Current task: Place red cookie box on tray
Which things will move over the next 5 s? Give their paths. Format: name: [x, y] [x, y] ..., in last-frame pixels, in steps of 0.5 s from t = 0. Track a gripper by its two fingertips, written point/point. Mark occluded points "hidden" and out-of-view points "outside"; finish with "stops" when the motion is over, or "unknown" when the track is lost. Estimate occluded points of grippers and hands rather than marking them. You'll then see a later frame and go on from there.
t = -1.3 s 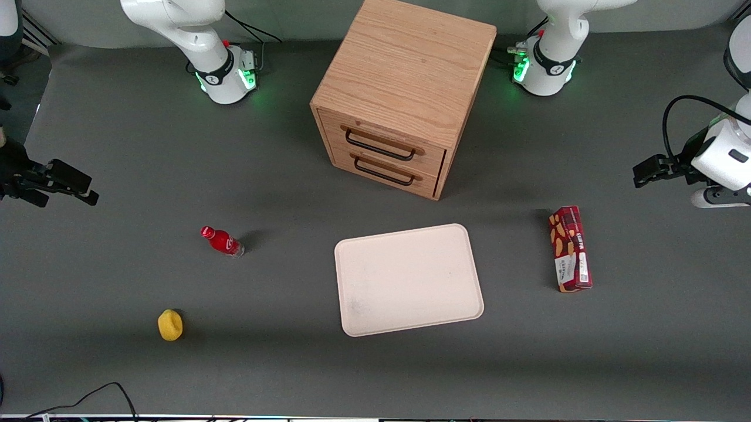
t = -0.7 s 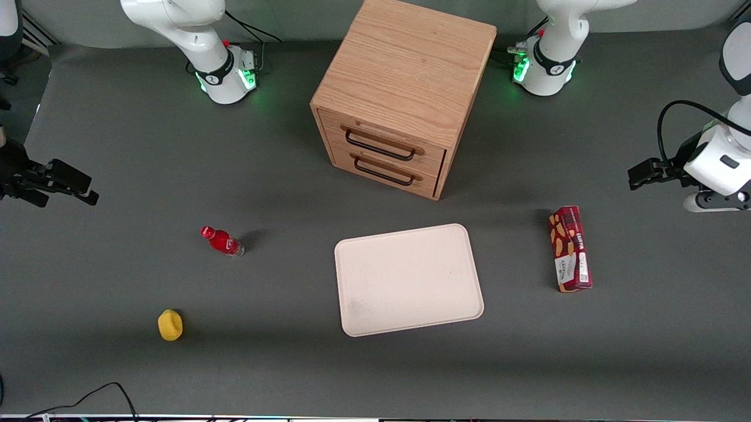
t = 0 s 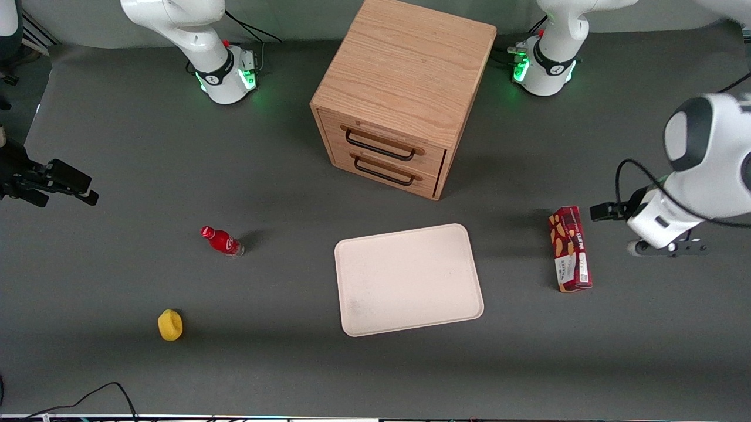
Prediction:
red cookie box: [570, 249] [570, 249] [561, 252] [519, 258] [467, 263] [465, 266] stops
gripper: [595, 218]/[635, 217] [566, 247]/[593, 247] [572, 254]/[574, 254] [517, 261]/[520, 260] [467, 265]/[469, 264] [461, 275]/[475, 272] [501, 258]/[539, 250] [609, 226]/[651, 224] [647, 179]/[694, 176] [630, 179]/[675, 177] [628, 182]/[674, 179]

